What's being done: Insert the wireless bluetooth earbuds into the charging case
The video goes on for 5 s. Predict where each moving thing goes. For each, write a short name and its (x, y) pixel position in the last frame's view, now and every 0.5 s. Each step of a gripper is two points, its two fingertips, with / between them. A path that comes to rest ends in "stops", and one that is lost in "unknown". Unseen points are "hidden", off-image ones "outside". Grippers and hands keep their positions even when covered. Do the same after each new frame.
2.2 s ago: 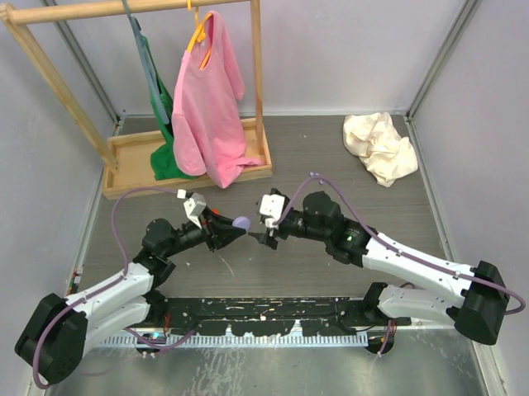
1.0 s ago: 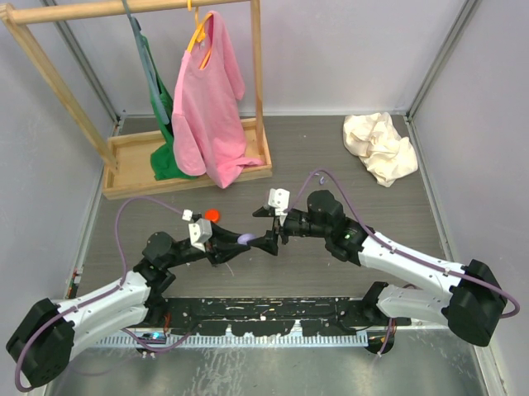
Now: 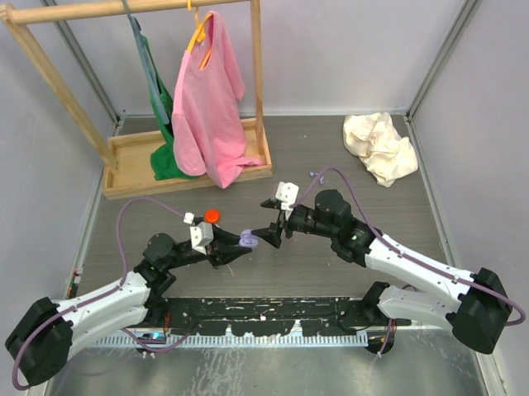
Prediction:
robot's right gripper: (252, 230)/(261, 204) (276, 191)/(295, 178) (304, 180)/(324, 177) (312, 177)/(327, 176) (317, 182)/(325, 182) (320, 186)/(324, 186) (305, 211)/(309, 210) (283, 230)/(286, 228) (281, 239)/(286, 235) (284, 239)/(291, 232) (291, 235)/(299, 228)

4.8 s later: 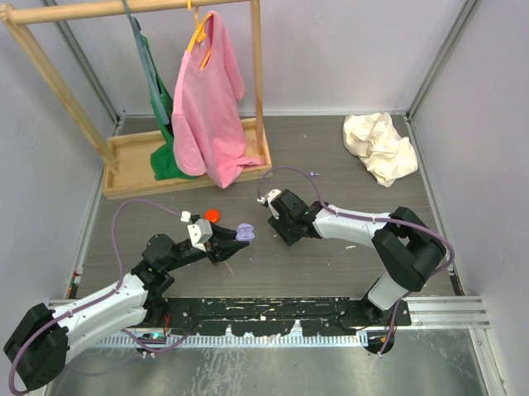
robot's right gripper: (287, 238)/(295, 230) (295, 230)/(304, 223) (285, 227)/(295, 220) (279, 227)/(289, 220) (277, 231)/(288, 224) (285, 237)/(295, 228) (281, 231)/(291, 225) (283, 235)/(291, 231) (284, 234)/(290, 231) (286, 232)/(290, 230) (282, 213)/(286, 210)

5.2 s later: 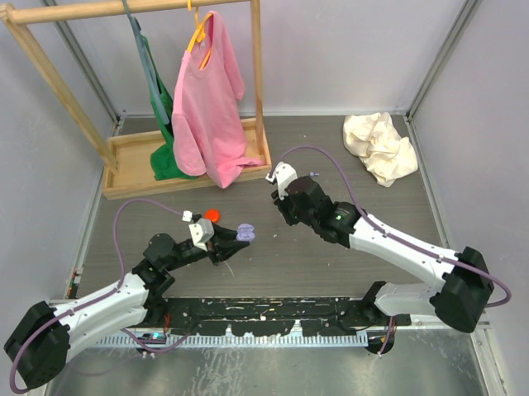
robot's right gripper: (280, 208)/(283, 204) (265, 209)/(268, 205) (247, 219)/(249, 213) (238, 229)/(240, 223) (237, 229)/(240, 224) (238, 231)/(240, 226) (237, 232)/(239, 227) (236, 233)/(238, 228) (235, 242)/(242, 228) (239, 243)/(249, 222) (255, 221)/(269, 203)

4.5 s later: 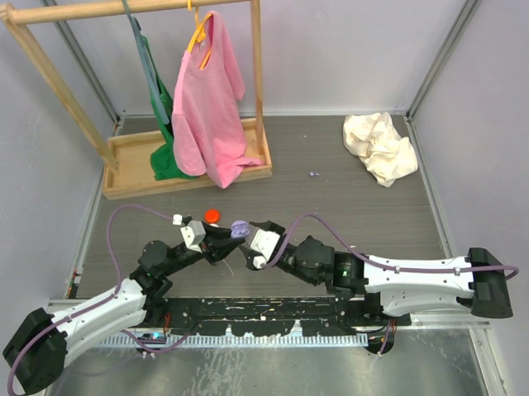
robot's right gripper: (239, 243)/(249, 222) (255, 221)/(269, 203) (250, 230)/(261, 211) (248, 234)/(258, 214) (246, 238)/(256, 217) (252, 227)/(265, 209) (246, 232)/(258, 213) (245, 233)/(257, 214) (258, 215)/(275, 198) (291, 189)/(311, 178) (308, 178)/(326, 172)

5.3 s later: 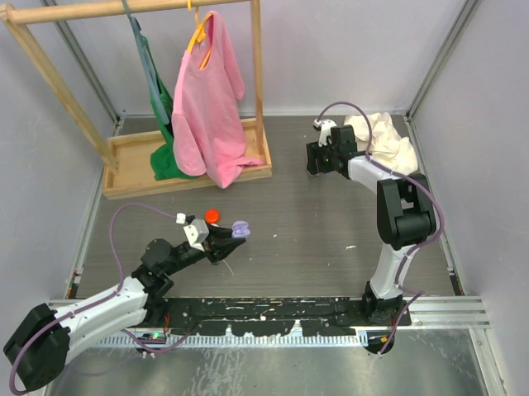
purple earbud: (314, 174) (314, 174) hidden hidden hidden hidden hidden hidden (306, 237) stops
robot's right gripper: (307, 168)/(322, 164) (305, 173)/(317, 168) (306, 175)/(315, 172) (307, 178)/(314, 175) (309, 180)/(312, 179) (309, 191)/(310, 191) (305, 226)/(307, 225) (301, 243)/(305, 242) (298, 236)/(308, 232) stops

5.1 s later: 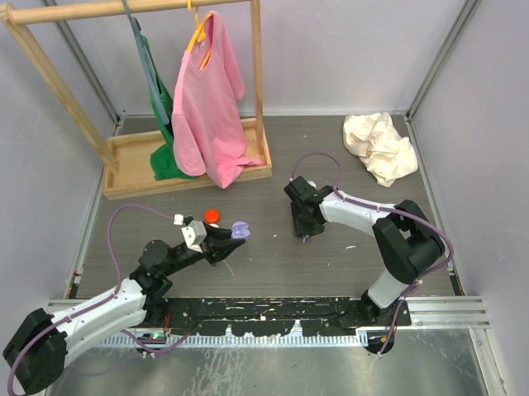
purple earbud: (306, 237) (304, 238) (302, 234) hidden hidden (249, 227) (244, 229) (241, 230) (239, 230) (237, 232) (236, 233)
robot's right gripper: (300, 236)/(310, 234) (301, 236)/(307, 235) (300, 228)/(305, 228) (279, 217)/(284, 216) (263, 221)/(267, 218) (251, 226)/(255, 222) (244, 227)/(248, 223) (240, 228)/(244, 224) (240, 229)/(244, 225) (240, 231)/(248, 223) (240, 230)/(253, 217)

